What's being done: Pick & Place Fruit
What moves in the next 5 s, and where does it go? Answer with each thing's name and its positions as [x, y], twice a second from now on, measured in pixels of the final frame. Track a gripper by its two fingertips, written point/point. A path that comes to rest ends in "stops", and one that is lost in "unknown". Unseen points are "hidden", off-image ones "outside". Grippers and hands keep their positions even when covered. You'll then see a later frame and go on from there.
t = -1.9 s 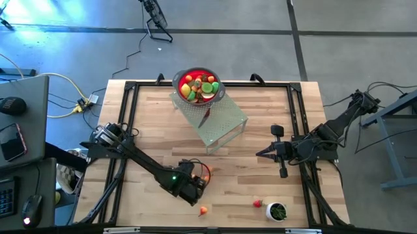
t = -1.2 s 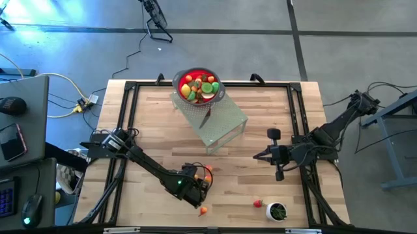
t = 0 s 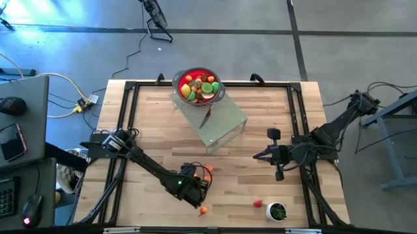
orange-red cherry: [195, 176] [195, 172] [195, 152] [195, 133] hidden hidden hidden hidden hidden [189, 83] [189, 83]
robot's left gripper: [193, 177]/[198, 179] [193, 174]/[197, 177] [194, 158]/[198, 161] [195, 115]/[200, 119] [187, 82]/[192, 84] [187, 81]/[192, 82] [187, 78]/[192, 80] [186, 78]/[193, 80] [189, 81]/[197, 84] [192, 86]/[197, 90] [199, 107]/[202, 111]
robot's right gripper: [253, 157]/[253, 157] [253, 157]/[253, 157] [253, 157]/[253, 157] [253, 157]/[253, 157] [253, 149]/[253, 149] [253, 146]/[253, 146] stops

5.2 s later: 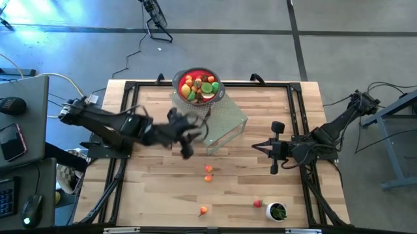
robot's left gripper: [199, 125]/[202, 130] [202, 165]/[203, 171] [207, 179]/[208, 185] [211, 186]/[212, 192] [210, 189]/[212, 195] [211, 189]/[212, 195] [211, 189]/[212, 195] [211, 189]/[212, 195] [213, 193]/[215, 198] [219, 198]/[221, 204] [208, 199]/[209, 205]
robot's right gripper: [252, 146]/[252, 146] [252, 146]/[252, 146] [268, 145]/[268, 145] [278, 156]/[278, 156] [277, 156]/[277, 156] [265, 153]/[265, 153] [260, 146]/[260, 146] [262, 142]/[262, 142] stops

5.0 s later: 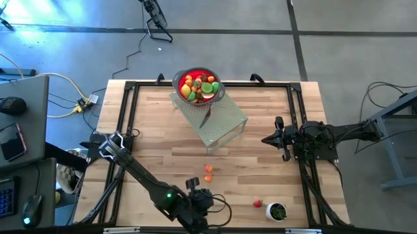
robot's left gripper: [209, 198]/[210, 204] [205, 198]/[207, 204] [204, 193]/[207, 203] [203, 199]/[208, 212] [203, 202]/[207, 215] [202, 203]/[206, 215] [203, 203]/[207, 216] [204, 206]/[208, 216] [202, 208]/[204, 214] [200, 208]/[203, 214] [199, 201]/[201, 206]

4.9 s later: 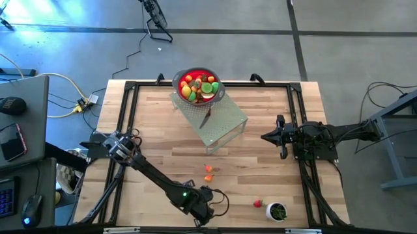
robot's left gripper: [199, 202]/[201, 207] [209, 193]/[212, 199] [223, 168]/[225, 174] [223, 125]/[227, 129] [206, 97]/[211, 100] [200, 85]/[206, 88] [197, 88]/[202, 91] [197, 90]/[203, 93] [198, 87]/[205, 91] [202, 84]/[206, 87] [214, 92]/[214, 93]

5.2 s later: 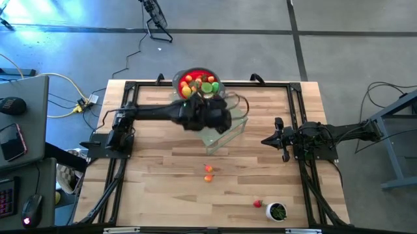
robot's left gripper: [216, 104]/[216, 104] [231, 134]/[231, 134] [244, 157]/[244, 157] [259, 162]/[259, 163] [258, 166]/[258, 166] [242, 170]/[242, 171] [219, 168]/[219, 168] [212, 160]/[212, 161] [211, 163]/[211, 163] [212, 159]/[213, 164] [211, 154]/[214, 165]

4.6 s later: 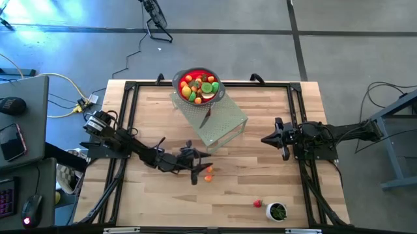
robot's left gripper: [212, 157]/[213, 164] [212, 155]/[214, 166] [211, 169]/[215, 182] [201, 169]/[207, 181] [204, 174]/[210, 185] [206, 174]/[212, 185] [206, 174]/[213, 184] [207, 175]/[212, 182] [208, 177]/[211, 182] stops

